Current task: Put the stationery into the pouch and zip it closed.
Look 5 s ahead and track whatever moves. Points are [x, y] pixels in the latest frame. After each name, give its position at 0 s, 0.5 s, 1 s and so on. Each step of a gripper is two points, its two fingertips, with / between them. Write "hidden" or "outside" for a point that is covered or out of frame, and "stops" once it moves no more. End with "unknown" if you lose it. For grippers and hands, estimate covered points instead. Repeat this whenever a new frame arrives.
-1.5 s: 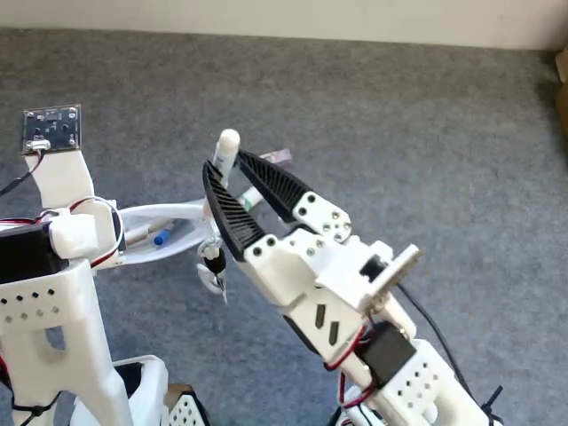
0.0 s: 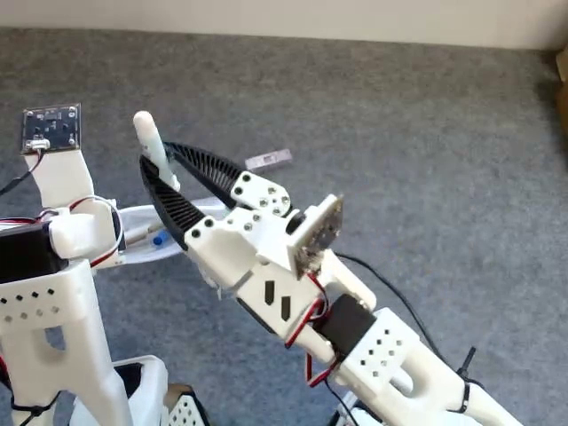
translucent white zipper pouch: [149, 231] [151, 229] [153, 228] [152, 227] [138, 224] [125, 221] stops
white and light blue marker: [156, 151] [169, 177] [182, 203] [187, 223] [162, 222] [136, 220] [130, 220] stops
green and white glue stick: hidden hidden hidden [235, 211] [235, 211] [235, 211] [235, 211] [236, 211] [255, 225] [272, 241] [271, 239]
left gripper: [105, 238]/[108, 234] [107, 237]/[110, 234] [109, 237]/[112, 233] [107, 236]/[111, 232] [94, 235]/[98, 232] [81, 234]/[84, 231] stops
right gripper: [142, 156]/[163, 143] [156, 185]/[178, 164] [170, 213]/[193, 186] [186, 234]/[211, 204] [213, 226]/[243, 205] [240, 217]/[274, 207] [230, 209]/[262, 199] [224, 212]/[255, 200] [250, 228]/[276, 215] [277, 240]/[298, 227] [267, 232]/[292, 230]

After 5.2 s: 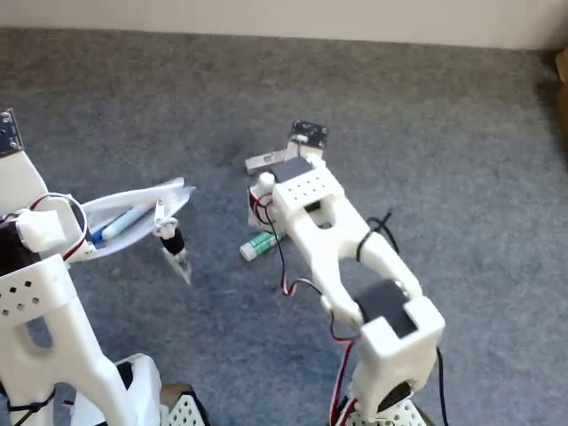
translucent white zipper pouch: [122, 220] [122, 220] [122, 220] [122, 220] [124, 220] [126, 220] [135, 218] [139, 217] [150, 214] [166, 209] [169, 208]
white and light blue marker: [130, 220] [130, 220] [130, 220] [130, 220] [130, 220] [131, 220] [137, 218] [139, 217] [155, 215] [180, 213] [185, 213]
green and white glue stick: [270, 238] [278, 243] [286, 248] [298, 265] [304, 281] [305, 295] [278, 297] [256, 285] [233, 254] [205, 218] [193, 203]
left gripper: [78, 234]/[82, 231] [78, 234]/[82, 231] [78, 234]/[82, 231] [78, 234]/[82, 231] [79, 235]/[83, 231] [81, 235]/[84, 232] [89, 231]/[93, 228] [93, 230]/[97, 226] [105, 225]/[109, 222] [123, 219]/[126, 215] [126, 217]/[130, 214]
right gripper: [263, 229]/[289, 231] [270, 233]/[294, 236] [278, 237]/[299, 241] [288, 252]/[309, 258] [293, 267]/[315, 271] [296, 281]/[318, 283] [262, 278]/[291, 276] [238, 264]/[272, 256] [215, 236]/[253, 224] [187, 204]/[230, 188] [173, 195]/[215, 177]

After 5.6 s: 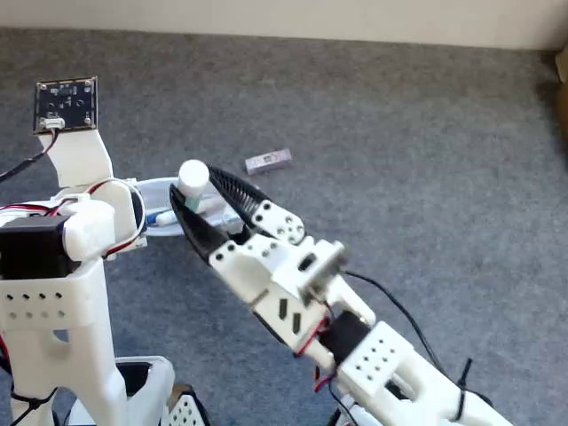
translucent white zipper pouch: [169, 208] [171, 208] [167, 208] [155, 208] [143, 207] [135, 207] stops
white and light blue marker: [186, 211] [186, 216] [181, 219] [167, 219] [154, 218] [147, 218] stops
left gripper: [126, 217]/[130, 214] [128, 218]/[132, 214] [124, 219]/[128, 216] [110, 221]/[114, 218] [97, 223]/[100, 220] [90, 225]/[93, 222] stops
right gripper: [171, 185]/[207, 167] [170, 192]/[200, 162] [182, 194]/[210, 158] [213, 188]/[245, 156] [243, 182]/[280, 155] [259, 147]/[297, 133] [251, 141]/[292, 136] [249, 142]/[287, 149] [253, 145]/[284, 159] [257, 149]/[283, 165] [261, 153]/[282, 169]

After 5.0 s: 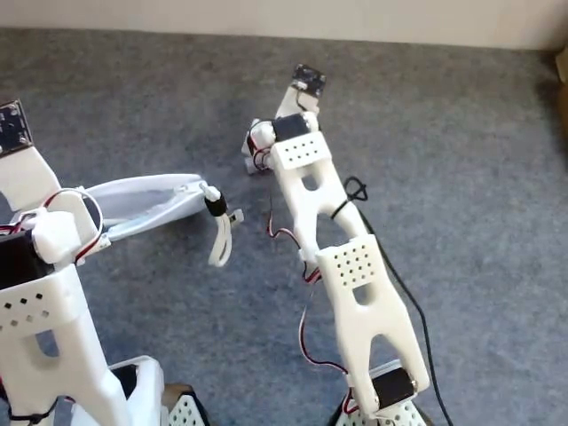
small lilac rectangular case: [268, 162] [268, 161] [269, 165] [273, 172] [277, 178] [276, 179] [275, 178] hidden hidden hidden hidden
right gripper: [261, 153]/[282, 169] [264, 153]/[281, 166] [267, 155]/[282, 166] [269, 163]/[285, 169] [269, 172]/[287, 174] [268, 174]/[285, 174] [267, 169]/[285, 169] [269, 155]/[288, 154] [271, 140]/[291, 138] [273, 133]/[296, 130] [253, 133]/[279, 127]

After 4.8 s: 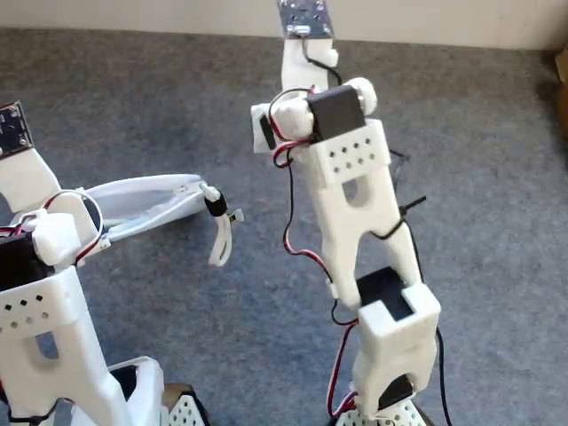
small lilac rectangular case: hidden hidden hidden [130, 146] [131, 151] [130, 160] [130, 165] [130, 168] [135, 179] [149, 195] [157, 207]
right gripper: [274, 130]/[299, 125] [221, 138]/[248, 131] [168, 147]/[196, 136] [115, 156]/[145, 142] [116, 160]/[145, 146] [115, 166]/[142, 154] [116, 172]/[141, 160] [117, 176]/[140, 162] [124, 185]/[145, 169] [130, 190]/[154, 164] [138, 195]/[165, 163]

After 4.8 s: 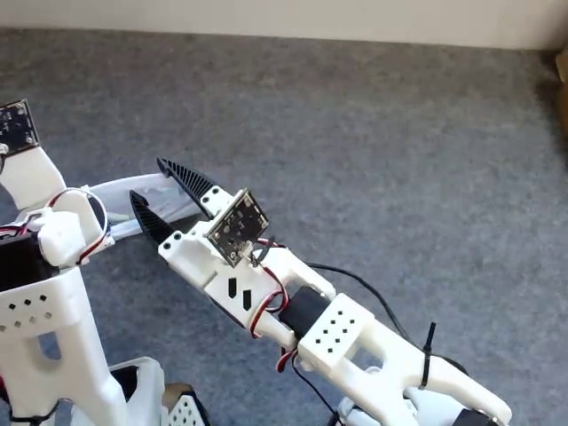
translucent white zipper pouch: [137, 207] [137, 209] [137, 209] [137, 209] [137, 208] [137, 208] [137, 208] [137, 209] [137, 218] [160, 226] [208, 225]
small lilac rectangular case: [156, 204] [158, 212] [158, 212] [158, 212] [158, 212] [158, 212] [158, 212] [158, 213] [161, 222] [174, 230] [217, 240]
left gripper: [93, 225]/[97, 222] [93, 225]/[97, 222] [93, 225]/[97, 222] [93, 225]/[97, 222] [93, 225]/[97, 222] [93, 225]/[97, 222] [93, 225]/[97, 222] [93, 225]/[97, 222] [93, 225]/[97, 222] [117, 218]/[121, 215] [175, 209]/[178, 207]
right gripper: [131, 191]/[158, 159] [148, 200]/[175, 169] [169, 207]/[197, 177] [185, 223]/[214, 191] [207, 214]/[237, 187] [206, 206]/[234, 182] [202, 203]/[229, 180] [203, 205]/[222, 189] [207, 241]/[221, 227] [225, 301]/[238, 283] [242, 321]/[254, 304]

